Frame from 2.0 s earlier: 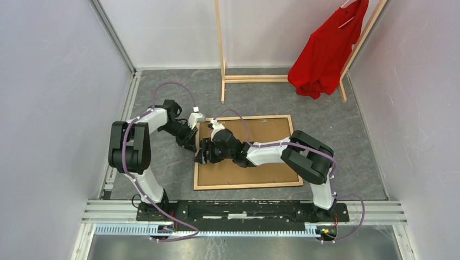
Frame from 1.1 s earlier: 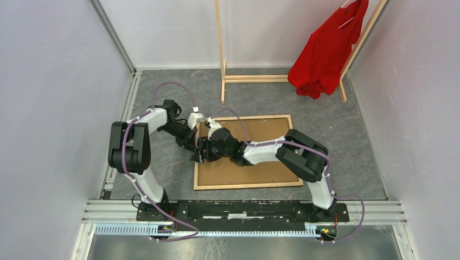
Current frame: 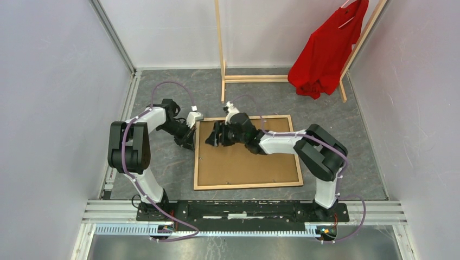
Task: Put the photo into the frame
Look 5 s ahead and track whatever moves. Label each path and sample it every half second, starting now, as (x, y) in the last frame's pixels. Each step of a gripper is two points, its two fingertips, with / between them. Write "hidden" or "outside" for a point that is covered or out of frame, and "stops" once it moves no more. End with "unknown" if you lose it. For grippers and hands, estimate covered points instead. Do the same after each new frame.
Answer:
robot's left gripper: (194, 149)/(194, 150) (195, 150)/(195, 150) (195, 150)/(195, 150) (195, 150)/(195, 150) (195, 150)/(195, 150) (195, 150)/(195, 150) (192, 148)/(192, 149) (190, 154)/(190, 155) (192, 160)/(193, 160) (201, 175)/(201, 180) (197, 137)/(199, 143)
robot's right gripper: (207, 141)/(217, 139) (214, 130)/(225, 129) (215, 123)/(225, 123) (213, 121)/(223, 121) (212, 121)/(222, 121) (212, 120)/(222, 121) (239, 112)/(254, 113) (266, 122)/(282, 125) (280, 131)/(296, 137) (263, 106)/(279, 110) (271, 113)/(289, 115)

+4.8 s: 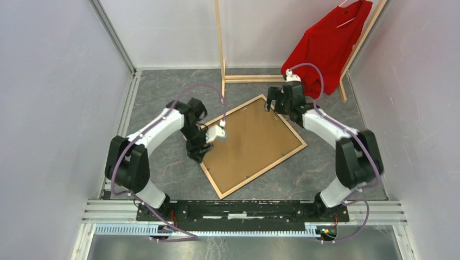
picture frame with photo: (244, 142) (244, 142) (244, 145) (247, 152) stops
robot's left gripper: (201, 153)/(201, 162) (190, 121)/(192, 123) (195, 136)/(196, 139) (196, 166)/(196, 169) (206, 136)/(208, 139) (211, 138)/(212, 139) (211, 139)/(212, 140) (212, 139)/(212, 139) (212, 139)/(212, 139) (212, 139)/(212, 139) (208, 135)/(209, 136)
robot's right gripper: (266, 105)/(285, 107) (274, 157)/(290, 159) (272, 160)/(287, 163) (274, 148)/(290, 150) (255, 133)/(269, 134) (226, 124)/(237, 124) (221, 123)/(232, 124) (219, 121)/(228, 123) (218, 121)/(227, 123) (218, 120)/(227, 123) (248, 107)/(259, 110)

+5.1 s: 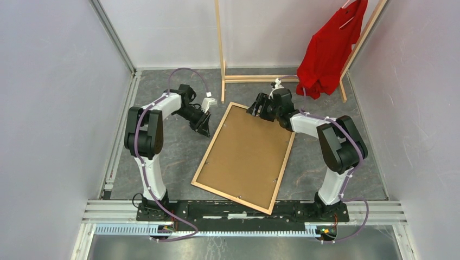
picture frame with photo: (248, 153) (248, 153) (248, 153) (248, 153) (248, 153) (248, 153) (248, 153) (245, 149) (242, 143) (238, 138) (234, 137)
robot's left gripper: (209, 135)/(210, 137) (211, 136)/(212, 138) (211, 138)/(212, 139) (212, 140)/(213, 140) (212, 140)/(213, 140) (205, 126)/(211, 137) (191, 119)/(200, 134) (182, 130)/(193, 146) (186, 149)/(190, 170) (192, 153)/(188, 172) (194, 148)/(191, 156)
robot's right gripper: (248, 111)/(259, 114) (247, 115)/(258, 118) (248, 112)/(259, 115) (247, 111)/(258, 113) (247, 110)/(258, 113) (239, 139)/(254, 131) (236, 207)/(243, 190) (236, 201)/(239, 195) (236, 190)/(236, 190) (218, 173)/(218, 173) (210, 171)/(213, 167)

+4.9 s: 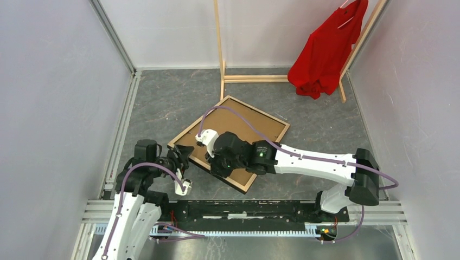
picture frame with photo: (234, 137) (231, 137) (229, 136) (228, 136) (226, 131) (230, 120) (237, 117) (241, 127) (243, 137) (242, 142) (242, 144)
robot's left gripper: (194, 148)/(191, 156) (192, 145)/(191, 150) (192, 139)/(191, 145) (192, 138)/(191, 144) (187, 106)/(194, 132) (167, 59)/(188, 82) (171, 74)/(188, 89) (173, 97)/(188, 109) (173, 108)/(188, 120) (173, 112)/(188, 124) (172, 112)/(188, 125)
robot's right gripper: (212, 170)/(213, 169) (241, 160)/(252, 136) (261, 176)/(268, 152) (255, 165)/(260, 149) (258, 149)/(261, 144) (253, 131)/(257, 127) (260, 124)/(264, 124) (269, 139)/(271, 141) (272, 149)/(273, 152) (270, 150)/(276, 163) (264, 164)/(279, 172)

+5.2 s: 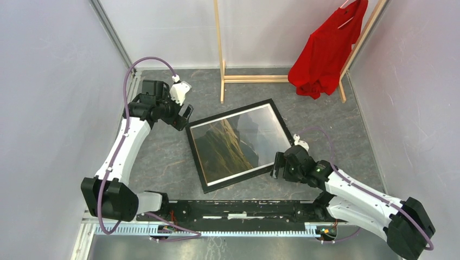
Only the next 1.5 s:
robot's left gripper: (171, 111)/(187, 122) (167, 123)/(184, 128) stops
robot's right gripper: (272, 174)/(290, 176) (300, 134)/(322, 137) (324, 137)/(344, 144) (315, 128)/(336, 131)

